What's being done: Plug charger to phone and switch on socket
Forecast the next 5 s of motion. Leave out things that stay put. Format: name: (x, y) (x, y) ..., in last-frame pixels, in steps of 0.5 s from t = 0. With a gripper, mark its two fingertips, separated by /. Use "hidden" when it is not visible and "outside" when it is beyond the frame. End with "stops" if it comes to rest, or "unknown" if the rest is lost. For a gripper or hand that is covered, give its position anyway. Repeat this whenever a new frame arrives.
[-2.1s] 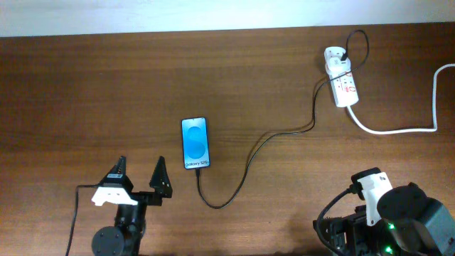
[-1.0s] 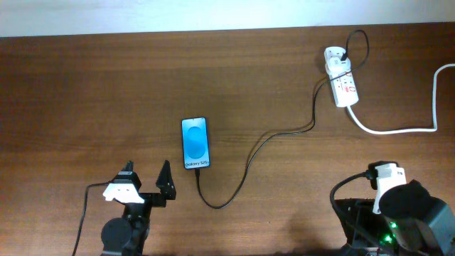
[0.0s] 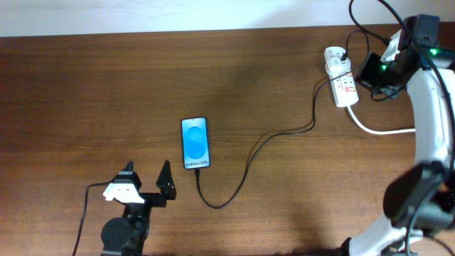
robot's right gripper: (359, 81)/(360, 81) (352, 76)/(352, 76) (353, 76)/(353, 76) (350, 72)/(350, 72) (348, 71)/(348, 71) (346, 72)/(347, 72) (344, 73)/(345, 74) (338, 82)/(338, 82) (372, 55)/(372, 55) (377, 147)/(432, 152) (372, 168)/(426, 173)

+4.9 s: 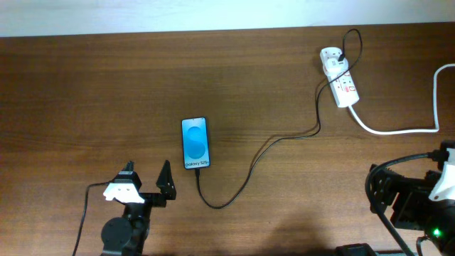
robot's right gripper: (372, 168)/(426, 173) (382, 181)/(438, 187) (415, 251)/outside (405, 250)/outside (374, 247)/outside (391, 203)/(442, 212) (347, 151)/(389, 148) (338, 145)/(376, 144) (332, 152)/(366, 155) (330, 153)/(366, 154) (349, 151)/(386, 159)

